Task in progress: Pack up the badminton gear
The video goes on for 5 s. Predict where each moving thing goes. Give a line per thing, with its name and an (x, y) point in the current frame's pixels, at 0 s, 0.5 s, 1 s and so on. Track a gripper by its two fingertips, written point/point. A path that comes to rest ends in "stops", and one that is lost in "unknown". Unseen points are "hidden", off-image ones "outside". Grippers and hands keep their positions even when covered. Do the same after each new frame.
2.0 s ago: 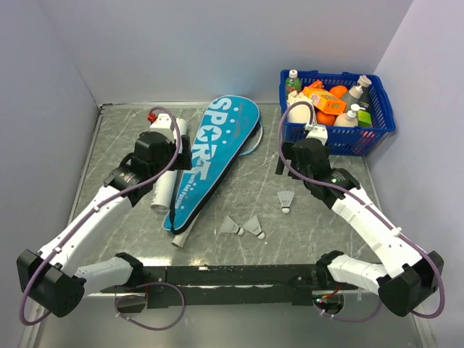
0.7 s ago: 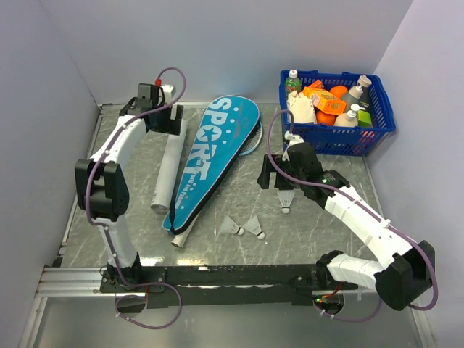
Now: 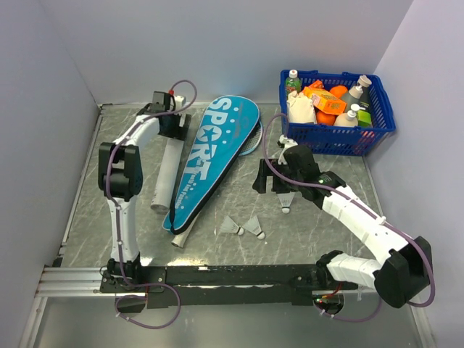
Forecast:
white shuttlecock tube: (169, 166) (169, 166) (162, 167) (164, 176) (165, 208) (172, 222) (178, 224) (176, 223) stops
clear plastic tube lid: hidden hidden hidden hidden (206, 184) (215, 191) (225, 195) (222, 194) stops
robot's left gripper: (167, 135)/(187, 140) (173, 139)/(189, 143) (164, 134)/(179, 139) (179, 134)/(195, 145) (190, 180)/(200, 197) (203, 196)/(207, 218) (211, 199)/(214, 218) stops
robot's right gripper: (254, 186)/(275, 185) (252, 190)/(273, 189) (252, 191)/(272, 189) (256, 188)/(277, 186) (258, 195)/(277, 188) (245, 198)/(257, 187) (228, 195)/(238, 186) (220, 197)/(225, 192) (215, 200)/(220, 195) (215, 198)/(218, 195) (216, 197)/(216, 197)

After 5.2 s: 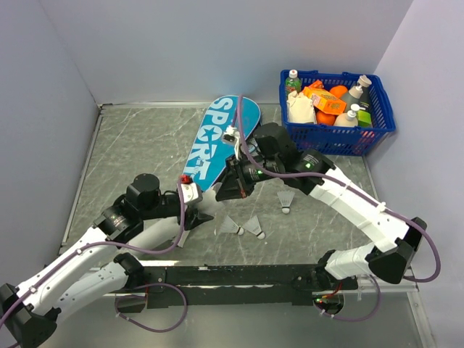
clear plastic tube lid: (219, 193) (237, 193) (291, 181) (332, 200) (339, 198) (339, 198) (339, 198) hidden hidden hidden (339, 198)
robot's left gripper: (208, 197)/(213, 216) (209, 196)/(214, 216) (207, 193)/(213, 213) (204, 189)/(213, 207) (202, 189)/(212, 206) (200, 188)/(210, 205) (197, 186)/(209, 201) stops
robot's right gripper: (216, 198)/(216, 198) (238, 189)/(238, 189) (291, 174)/(291, 174) (328, 194)/(328, 194) (331, 187)/(336, 191) (290, 164)/(305, 167) (266, 168)/(279, 167) (269, 185)/(282, 184) (273, 193)/(287, 192) (283, 203)/(285, 203) (283, 195)/(283, 195)

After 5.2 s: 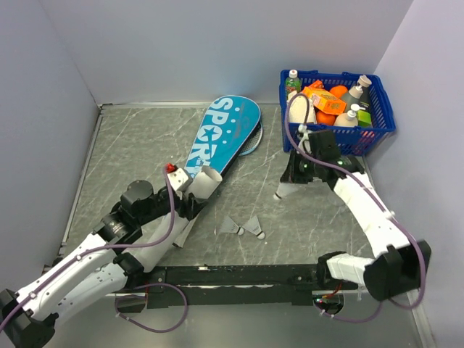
white shuttlecock: (285, 190) (250, 170) (231, 173) (220, 183) hidden hidden hidden hidden hidden hidden hidden
robot's left gripper: (199, 185)/(210, 200) (207, 191)/(216, 208) (210, 195)/(217, 213) (208, 195)/(215, 213) (207, 198)/(213, 218) (206, 200)/(212, 219) stops
robot's right gripper: (281, 180)/(281, 180) (252, 157)/(252, 157) (227, 163)/(227, 163) (219, 182)/(219, 182) (208, 193)/(208, 193) (197, 204)/(197, 204) (222, 186)/(231, 180) (254, 185)/(267, 184) (248, 204)/(264, 203) (249, 210)/(262, 208) (251, 215)/(261, 212)

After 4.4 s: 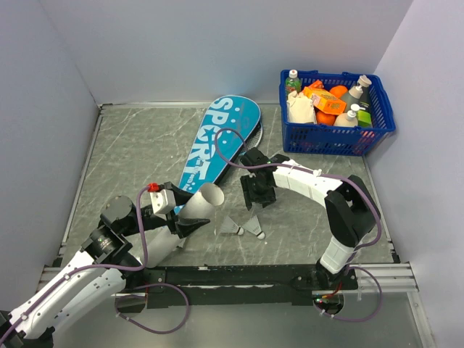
white shuttlecock: (254, 228) (254, 228) (256, 223) (260, 214) (256, 200) (250, 184) (236, 180) (224, 191) (216, 198) hidden hidden
robot's right gripper: (249, 208)/(262, 206) (251, 213)/(262, 211) (257, 219)/(257, 219) (261, 201)/(261, 201) (265, 184)/(265, 184) (252, 167)/(252, 167) (237, 162)/(237, 162) (221, 176)/(221, 176) (216, 190)/(216, 190) (197, 203)/(197, 203) (203, 206)/(211, 198)

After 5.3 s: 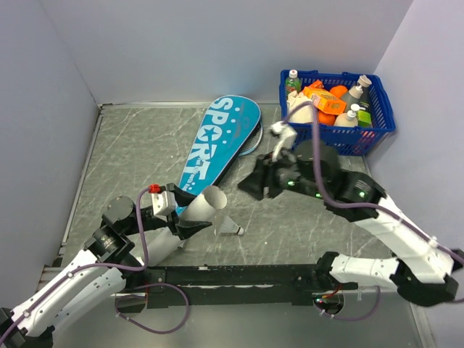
white shuttlecock: (231, 227) (231, 227) (231, 227) (232, 227) (237, 227) (240, 220) (254, 179) (245, 162) (226, 175) (214, 194) hidden
robot's right gripper: (238, 186)/(248, 180) (242, 205)/(257, 202) (224, 216)/(239, 211) (219, 216)/(233, 210) (234, 216)/(234, 216) (240, 207)/(240, 207) (261, 166)/(261, 166) (252, 147)/(252, 147) (229, 160)/(229, 160) (217, 181)/(217, 181) (196, 195)/(196, 195)

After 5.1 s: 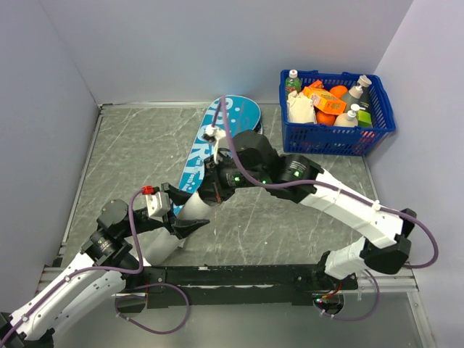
clear plastic tube lid: hidden hidden hidden (339, 198) (339, 198) (339, 198) (339, 198) (338, 198) (329, 192) (309, 185) (274, 180)
robot's right gripper: (195, 197)/(195, 197) (197, 207)/(200, 204) (237, 163)/(249, 160) (297, 182)/(311, 189) (326, 189)/(338, 200) (327, 192)/(337, 200) (328, 192)/(335, 198) (331, 193)/(332, 194) (323, 191)/(323, 191) (306, 174)/(306, 174) (274, 170)/(274, 170)

